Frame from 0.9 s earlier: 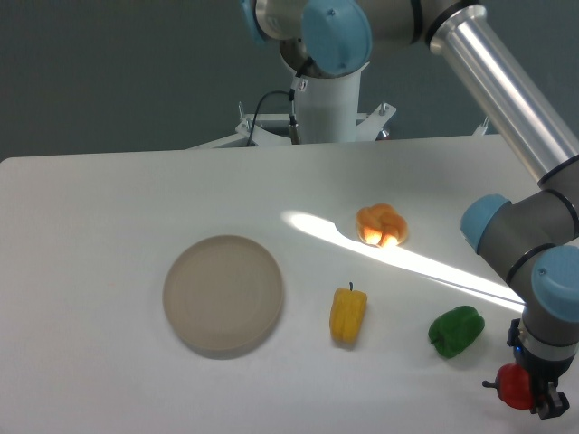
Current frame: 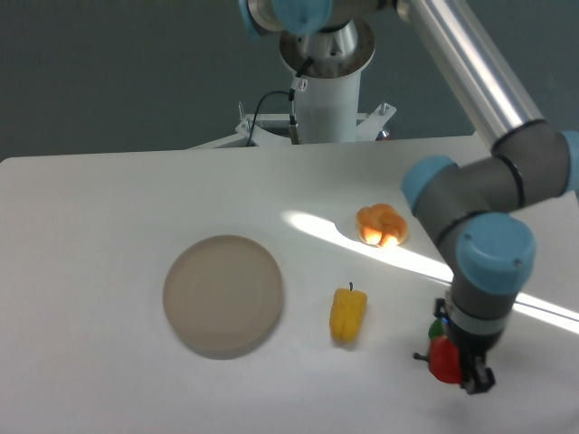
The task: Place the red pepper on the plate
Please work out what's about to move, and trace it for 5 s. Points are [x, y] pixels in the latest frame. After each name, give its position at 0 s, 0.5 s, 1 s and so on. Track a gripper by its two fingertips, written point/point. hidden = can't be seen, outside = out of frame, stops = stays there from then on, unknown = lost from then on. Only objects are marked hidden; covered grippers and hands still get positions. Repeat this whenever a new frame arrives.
red pepper: [451, 360] [342, 299] [264, 277] [235, 277] [227, 280] [221, 284] stops
gripper: [465, 376]/[456, 348] [342, 307]/[336, 282] [261, 290]/[254, 267] [242, 293]/[235, 271] [239, 296]/[232, 275] [228, 298]/[218, 277] [227, 298]/[217, 278] [228, 301]/[220, 280] [229, 301]/[220, 280] [232, 306]/[218, 273] [234, 309]/[217, 268]

